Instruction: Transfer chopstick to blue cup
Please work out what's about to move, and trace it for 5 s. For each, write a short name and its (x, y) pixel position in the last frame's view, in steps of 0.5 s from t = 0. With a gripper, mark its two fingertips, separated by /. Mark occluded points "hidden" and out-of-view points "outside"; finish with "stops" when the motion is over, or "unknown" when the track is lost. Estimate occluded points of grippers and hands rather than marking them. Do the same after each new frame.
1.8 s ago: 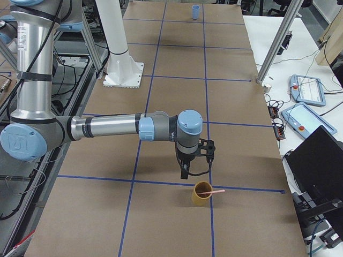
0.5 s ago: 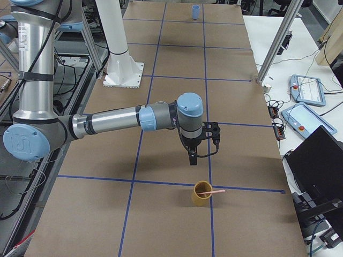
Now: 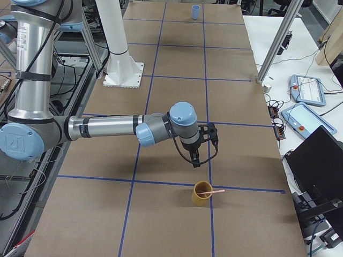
blue cup: (196, 12) (196, 12) (196, 12) (196, 12) (196, 11) (196, 11) (199, 12) (202, 19) (196, 43) (189, 63) (183, 71)
robot's left gripper: outside outside/(200, 0) (199, 3)/(197, 8) (198, 8)/(196, 12) (196, 13)/(195, 15) (197, 13)/(197, 13) (201, 7)/(201, 8) (205, 18)/(205, 18) (197, 46)/(197, 46) (189, 67)/(190, 67) (184, 73)/(184, 74)
robot's right gripper: (194, 143)/(197, 161) (192, 128)/(193, 143) stops

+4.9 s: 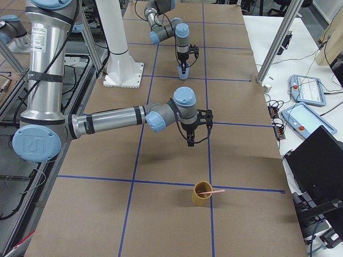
pink chopstick: (210, 192) (210, 192) (210, 192) (210, 192) (209, 192) (208, 193) (207, 193) (207, 191) (206, 188) (206, 186) (207, 183)
yellow cup: (202, 193) (202, 193) (202, 193) (202, 193) (202, 193) (202, 193) (202, 193) (201, 192) (200, 190) (199, 189) (198, 187)
robot's left gripper: (184, 73)/(184, 74) (183, 72)/(183, 74) (196, 46)/(195, 52) (212, 19)/(209, 25) outside outside outside stops
robot's right gripper: (192, 129)/(192, 145) (192, 129)/(192, 145) (193, 128)/(194, 144) (193, 143)/(197, 159) (194, 158)/(198, 176) (209, 170)/(207, 188) (223, 182)/(218, 200) (224, 183)/(219, 197) (220, 188)/(219, 191) (214, 183)/(213, 184) (216, 183)/(216, 185)

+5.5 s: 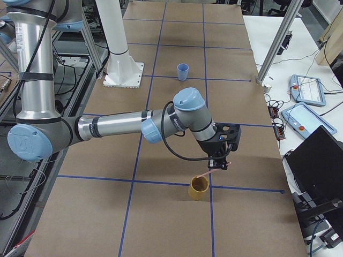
pink chopstick: (214, 170) (217, 146) (209, 114) (200, 82) (194, 63) (192, 61) (190, 59) (189, 60) (189, 62) (188, 64) (189, 66)
robot's right gripper: (226, 167)/(225, 169) (230, 144)/(229, 145) (221, 106)/(221, 107) (210, 69)/(210, 70) (204, 53)/(204, 55) (201, 50)/(201, 51) (197, 54)/(197, 55) (194, 58)/(194, 59) (194, 59)/(193, 61) (199, 50)/(197, 59) (215, 65)/(217, 74)

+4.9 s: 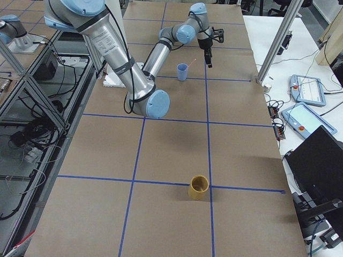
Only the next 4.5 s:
robot's right gripper: (211, 60)/(212, 69) (229, 92)/(233, 104) (220, 135)/(225, 150) (196, 159)/(198, 176) (188, 162)/(190, 180) stops

